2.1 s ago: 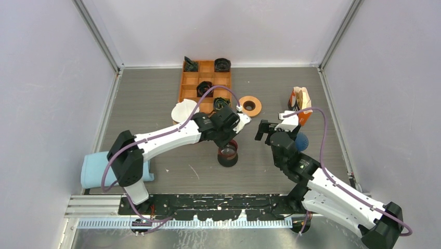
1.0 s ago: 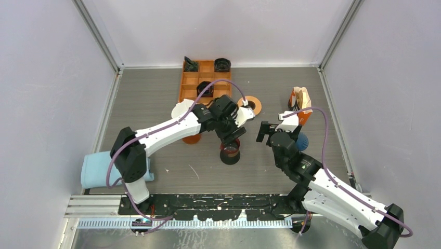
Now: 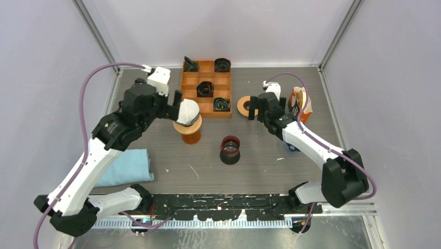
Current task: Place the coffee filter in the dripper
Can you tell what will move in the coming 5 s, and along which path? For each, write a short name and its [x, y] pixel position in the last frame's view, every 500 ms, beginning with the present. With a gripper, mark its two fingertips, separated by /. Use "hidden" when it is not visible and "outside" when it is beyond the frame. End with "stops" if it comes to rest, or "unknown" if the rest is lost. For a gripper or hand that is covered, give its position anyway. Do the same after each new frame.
wooden ring holder: [249, 106] [249, 106] [249, 106] [249, 106] [250, 107] [253, 105] [242, 117] [231, 136] [229, 140] stops
robot's left gripper: [155, 96]/[180, 104] [137, 102]/[162, 104] [131, 102]/[156, 103] stops
robot's right gripper: [255, 112]/[275, 113] [256, 106]/[274, 108] [252, 104]/[267, 105] [252, 107]/[264, 109] [254, 108]/[263, 109] [258, 105]/[267, 106] [247, 116]/[256, 115] [235, 135]/[245, 131] [234, 138]/[244, 135] [234, 139]/[243, 135] [232, 138]/[247, 133]

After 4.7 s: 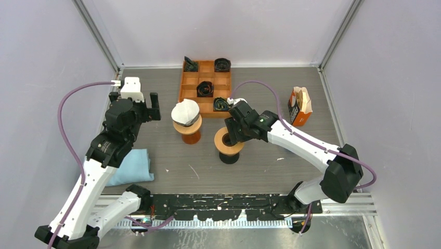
blue ribbed cone dripper: [297, 141] hidden [297, 141] [297, 141] [297, 141] [296, 140] [294, 139] [289, 129] [275, 126] [258, 126] [242, 127]
robot's left gripper: [131, 102]/[157, 102] [132, 102]/[157, 102] [132, 102]/[157, 102] [132, 102]/[157, 102] [132, 102]/[157, 102] [132, 102]/[157, 102] [132, 102]/[157, 102] [134, 102]/[159, 103] [153, 108]/[175, 110] [174, 123]/[190, 121] [197, 132]/[211, 132]
robot's right gripper: [232, 140]/[245, 136] [235, 133]/[255, 129] [263, 127]/[285, 129] [288, 130]/[308, 140] [299, 138]/[314, 150] [299, 143]/[306, 150] [301, 144]/[302, 145] [296, 136]/[297, 137] [290, 119]/[291, 120] [269, 120]/[270, 120] [250, 126]/[251, 126]

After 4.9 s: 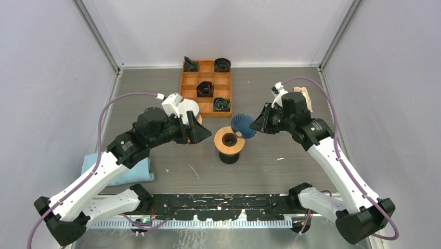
blue ribbed cone dripper: [243, 127] [233, 131] [230, 133] stops
robot's left gripper: [195, 131]/[210, 132] [205, 131]/[217, 131] [210, 131]/[220, 131] [215, 131]/[221, 131] [220, 132]/[222, 132] [220, 133]/[221, 133] [220, 134]/[221, 134] [218, 133]/[221, 134] [213, 125]/[223, 127] [184, 108]/[203, 110] [157, 102]/[181, 105]
robot's right gripper: [251, 126]/[252, 126] [240, 130]/[241, 130] [240, 130]/[241, 130] [238, 132]/[239, 132] [238, 132]/[239, 132] [238, 132]/[239, 132] [238, 134]/[239, 134] [238, 133]/[241, 132] [234, 120]/[244, 118] [264, 101]/[279, 102] [289, 96]/[304, 98]

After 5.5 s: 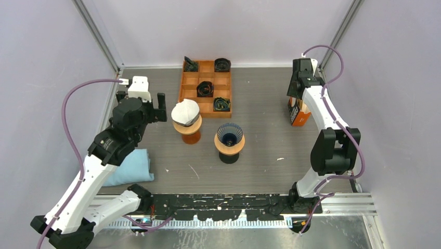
robot's right gripper: [295, 95]/[304, 97] [296, 96]/[304, 97] [296, 93]/[301, 94] [298, 92]/[303, 93] [298, 94]/[303, 95] [297, 93]/[300, 93] [299, 93]/[302, 94] [301, 87]/[304, 87] [300, 89]/[303, 89] [298, 90]/[300, 90] [296, 90]/[298, 90]

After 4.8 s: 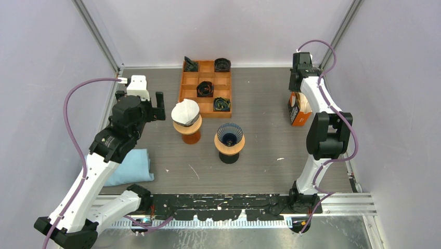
robot's left gripper: [137, 102]/[162, 103] [137, 102]/[162, 103] [138, 102]/[163, 103] [138, 102]/[163, 103] [139, 102]/[163, 103] [139, 102]/[163, 103] [138, 102]/[163, 103] [138, 102]/[163, 103] [142, 102]/[166, 103] [146, 102]/[170, 104] [152, 102]/[175, 106]
robot's right gripper: [297, 90]/[299, 91] [297, 90]/[298, 91] [298, 95]/[299, 95] [301, 96]/[304, 96] [303, 97]/[307, 97] [303, 97]/[309, 98] [304, 98]/[306, 98] [306, 94]/[306, 94] [308, 91]/[308, 91] [304, 89]/[304, 89] [306, 83]/[306, 83]

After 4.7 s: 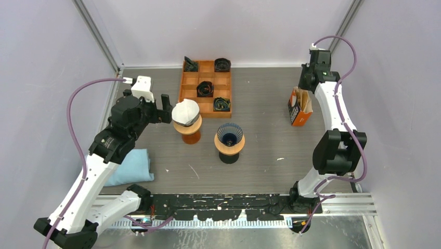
brown paper coffee filter: [302, 99] [302, 93] [287, 89] [263, 95] [240, 102] [234, 104] [231, 110] [229, 113] [225, 114] [223, 112] [224, 110]
robot's left gripper: [148, 102]/[172, 105] [160, 99]/[182, 103] [181, 105]/[201, 112] [196, 116]/[214, 122] [208, 114]/[223, 114] [213, 109]/[223, 107] [223, 114]/[227, 111] [220, 113]/[221, 112] [218, 114]/[218, 114] [214, 111]/[214, 111] [217, 109]/[217, 109]
robot's right gripper: [304, 86]/[304, 86] [307, 79]/[308, 79] [293, 80]/[293, 80] [265, 88]/[266, 88] [252, 93]/[252, 93] [248, 96]/[248, 96] [246, 102]/[246, 103] [245, 103]/[245, 103] [245, 104]/[245, 104] [248, 105]/[251, 106] [243, 110]/[247, 112]

